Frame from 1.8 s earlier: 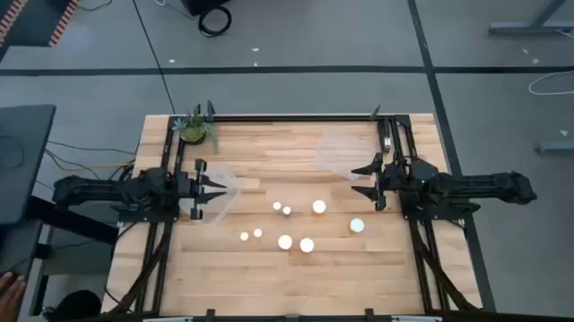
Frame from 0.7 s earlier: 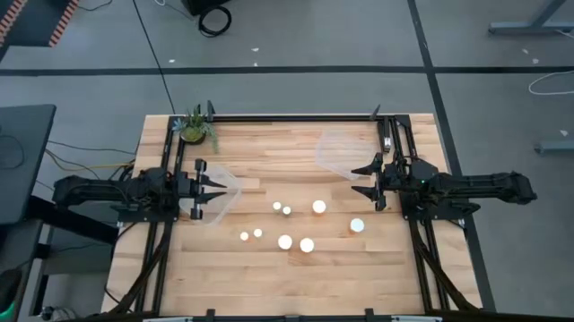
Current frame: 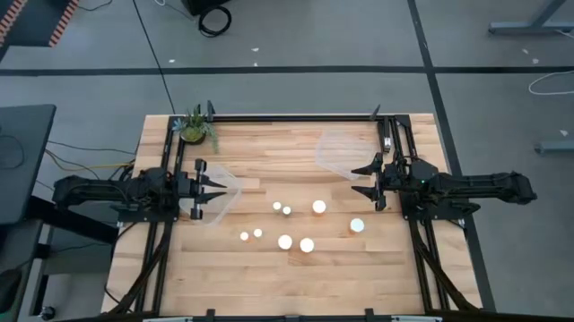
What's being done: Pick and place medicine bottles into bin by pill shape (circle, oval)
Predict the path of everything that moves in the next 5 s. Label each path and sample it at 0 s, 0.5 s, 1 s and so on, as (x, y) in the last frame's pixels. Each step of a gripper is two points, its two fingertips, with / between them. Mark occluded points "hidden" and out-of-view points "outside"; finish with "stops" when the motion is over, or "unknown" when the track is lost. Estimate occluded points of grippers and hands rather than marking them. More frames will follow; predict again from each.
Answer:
robot's right gripper: (351, 186)/(351, 172) (351, 186)/(351, 172) (351, 186)/(351, 172) (351, 184)/(351, 170) (358, 164)/(361, 149) (342, 163)/(345, 150) (321, 170)/(325, 157) (315, 186)/(318, 173) (310, 192)/(314, 179) (308, 204)/(311, 189) (319, 209)/(324, 192)

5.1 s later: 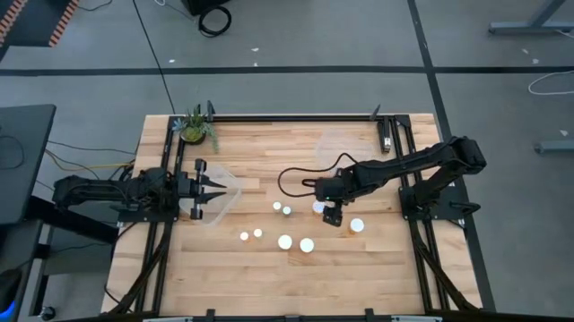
robot's right gripper: (326, 212)/(331, 196) (346, 226)/(352, 209) (354, 233)/(362, 217) (353, 235)/(361, 219) (354, 233)/(362, 220) (354, 229)/(359, 218) (346, 211)/(350, 201) (344, 186)/(349, 177) (346, 166)/(351, 157) (349, 160)/(354, 152) (354, 160)/(360, 153)

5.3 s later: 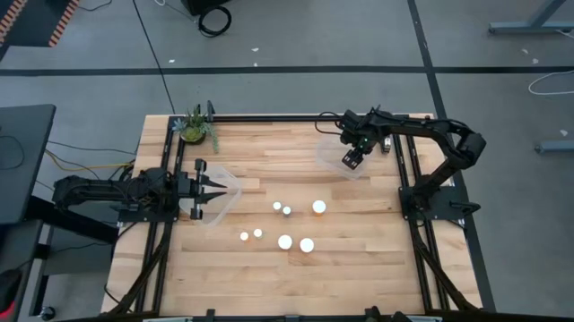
robot's right gripper: (354, 160)/(360, 152) (350, 156)/(357, 147) (331, 163)/(337, 153) (313, 200)/(315, 187) (308, 217)/(308, 203) (313, 218)/(314, 200) (315, 218)/(316, 203) (319, 209)/(320, 198) (325, 181)/(327, 170) (322, 153)/(326, 143) (330, 148)/(335, 139)

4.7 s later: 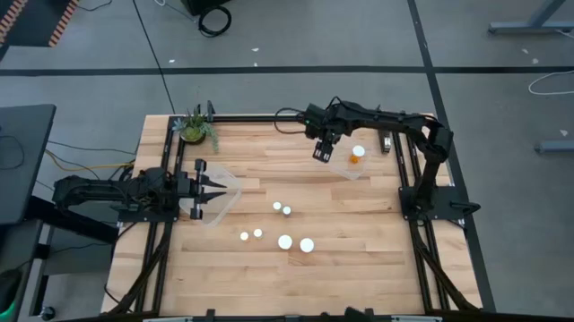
robot's right gripper: (323, 148)/(327, 138) (331, 151)/(336, 142) (331, 153)/(337, 143) (330, 149)/(336, 138) (317, 155)/(322, 144) (304, 191)/(307, 178) (300, 242)/(300, 227) (299, 255)/(298, 240) (301, 258)/(298, 238) (305, 255)/(302, 236) (305, 251)/(303, 238)

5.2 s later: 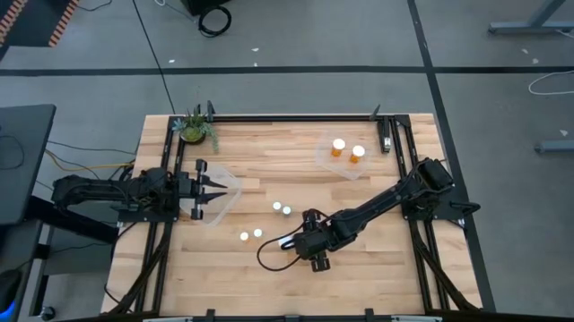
robot's right gripper: (306, 250)/(304, 237) (317, 214)/(318, 200) (326, 168)/(332, 155) (340, 154)/(348, 144) (348, 162)/(355, 153) (349, 165)/(357, 157) (349, 168)/(358, 159) (339, 162)/(348, 153) (323, 163)/(330, 152) (308, 171)/(312, 157) (300, 188)/(302, 172)

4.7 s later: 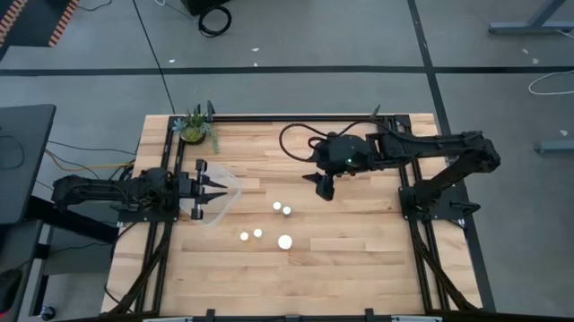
robot's right gripper: (304, 177)/(307, 162) (296, 198)/(298, 182) (276, 231)/(275, 215) (269, 248)/(266, 232) (275, 251)/(270, 234) (283, 252)/(278, 234) (288, 252)/(284, 236) (288, 248)/(285, 238) (298, 231)/(295, 220) (297, 199)/(297, 187) (307, 174)/(308, 162)

